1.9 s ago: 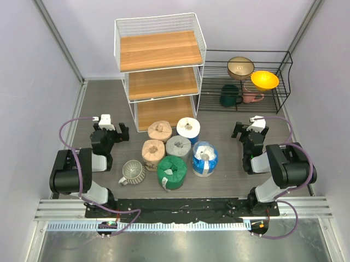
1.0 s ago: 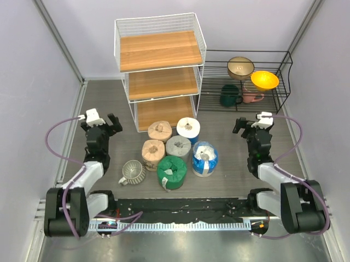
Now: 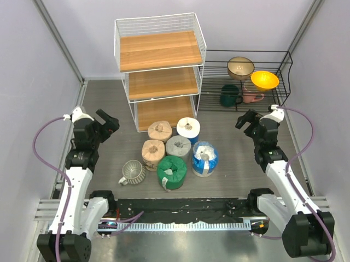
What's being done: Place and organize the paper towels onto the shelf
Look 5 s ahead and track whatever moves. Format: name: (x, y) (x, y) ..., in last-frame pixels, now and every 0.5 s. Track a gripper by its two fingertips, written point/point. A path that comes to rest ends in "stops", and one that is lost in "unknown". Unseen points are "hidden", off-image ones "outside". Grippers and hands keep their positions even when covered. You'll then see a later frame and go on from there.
robot's left gripper: (102, 132)/(116, 120) (117, 139)/(131, 131) (136, 149)/(153, 145) (134, 149)/(149, 145) (139, 150)/(153, 148) (139, 151)/(154, 149) stops
robot's right gripper: (240, 118)/(256, 126) (237, 120)/(253, 129) (237, 120)/(253, 129) (237, 122)/(253, 131) (238, 128)/(254, 137) (241, 125)/(258, 133) (242, 125)/(259, 134) (242, 125)/(259, 134) (244, 124)/(261, 134) (247, 129)/(263, 140) (239, 127)/(255, 137)

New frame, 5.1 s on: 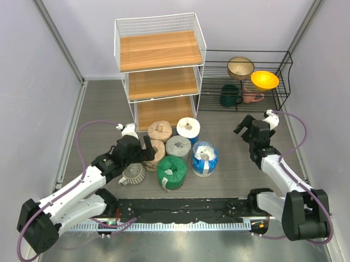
brown-wrapped paper roll: (154, 154) (153, 155) (154, 154) (154, 146) (151, 135) (149, 120) (150, 106) (161, 99) (166, 92) (160, 89) (147, 90)
robot's left gripper: (136, 153)/(154, 151) (138, 152)/(152, 151) (146, 151)/(147, 150) (144, 141)/(146, 141) (138, 133)/(141, 132) (135, 117)/(137, 117) (139, 105)/(142, 104) (151, 96)/(153, 95) (156, 92)/(159, 91) (147, 88)/(150, 87) (130, 90)/(133, 89)
robot's right gripper: (239, 125)/(255, 135) (246, 127)/(262, 137) (244, 134)/(260, 144) (238, 132)/(253, 142) (235, 130)/(251, 139) (239, 132)/(254, 141) (237, 137)/(253, 145) stops

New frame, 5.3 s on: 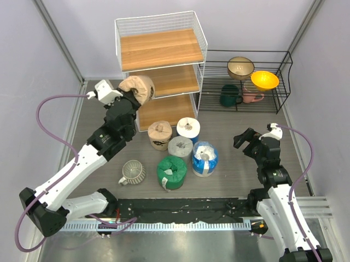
brown-wrapped paper roll: (137, 90) (123, 89) (119, 88) (132, 89) (144, 88) (155, 87) (160, 86) (158, 85) (156, 85) (155, 85) (158, 83)
white wire shelf with wooden tiers: (162, 73) (151, 75) (147, 75) stops
grey-wrapped paper roll: (180, 150) (180, 153) (179, 157) stops
green-wrapped paper roll: (172, 172) (170, 175) (169, 178) stops
robot's left gripper: (126, 93)/(129, 91) (109, 93)/(111, 91) (106, 92)/(109, 90) (118, 92)/(120, 90) (133, 91)/(135, 89) (146, 89)/(148, 87) (152, 85)/(154, 84) (149, 85)/(152, 83) (146, 86)/(149, 84) (144, 87)/(149, 83) (144, 87)/(154, 80)

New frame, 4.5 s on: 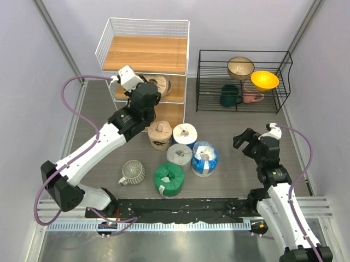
robot's left gripper: (144, 87)/(149, 83) (144, 87)/(154, 80) (143, 85)/(155, 77) (142, 84)/(154, 75) (121, 101)/(136, 90) (139, 135)/(156, 126) (142, 138)/(159, 129) (141, 138)/(157, 129) (143, 139)/(157, 130) (147, 137)/(158, 130) (146, 138)/(153, 133)

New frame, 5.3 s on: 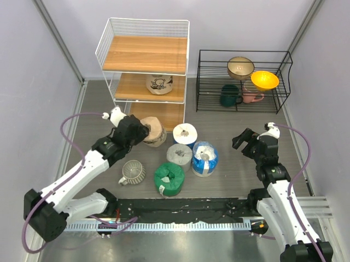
brown-wrapped paper roll: (153, 132) (139, 112) (132, 97) (127, 90) (130, 89) (131, 86) (131, 84) (132, 82) stops
robot's left gripper: (140, 133)/(146, 128) (125, 116)/(131, 110) (121, 103)/(128, 97) (113, 96)/(120, 89) (117, 92)/(124, 85) (117, 84)/(124, 77) (118, 83)/(125, 76) (119, 83)/(126, 76) stops

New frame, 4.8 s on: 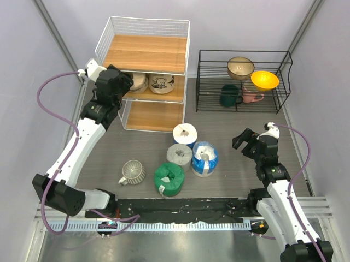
robot's left gripper: (122, 82)/(128, 75) (121, 83)/(128, 76) (120, 85)/(129, 75) (120, 86)/(129, 75) (117, 87)/(128, 75) (115, 87)/(126, 74) (115, 85)/(126, 73) (114, 88)/(125, 75) (105, 100)/(118, 85) (93, 111)/(103, 94) (94, 107)/(97, 90)

